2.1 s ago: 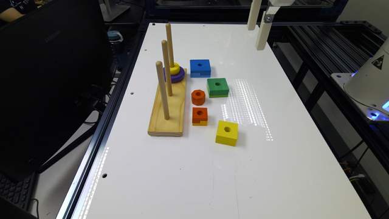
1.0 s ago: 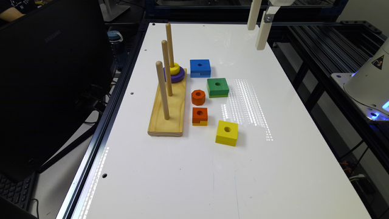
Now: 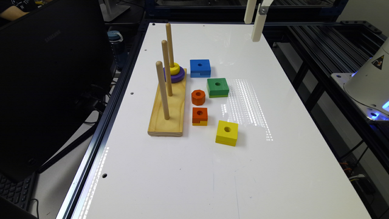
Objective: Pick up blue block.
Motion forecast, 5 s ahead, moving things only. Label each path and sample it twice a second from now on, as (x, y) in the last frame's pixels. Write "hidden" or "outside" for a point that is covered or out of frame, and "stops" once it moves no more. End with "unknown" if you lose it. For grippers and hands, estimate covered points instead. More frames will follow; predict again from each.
gripper: (250, 29) (244, 28) (239, 26) (224, 25) (220, 19) (215, 19) (215, 16) (215, 19) (213, 26) (211, 31) (210, 40)

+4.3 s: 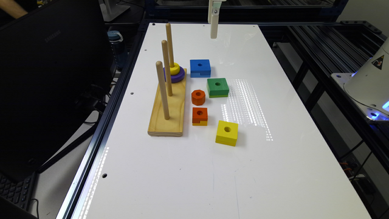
gripper: (212, 27) (210, 36) (209, 44) (205, 43) (203, 44) (202, 49) (202, 51) (203, 51) (202, 56) (201, 58) (200, 61)

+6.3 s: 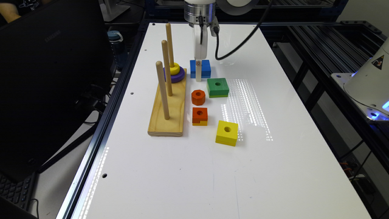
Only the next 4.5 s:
blue block: (200, 68) (200, 68) (200, 68) (200, 69) (200, 69) (200, 68) (200, 65) (200, 58) (201, 47) (202, 39)
gripper: (199, 68) (198, 68) (198, 68) (198, 68) (198, 68) (198, 68) (197, 63) (197, 58) (198, 49) (199, 44)

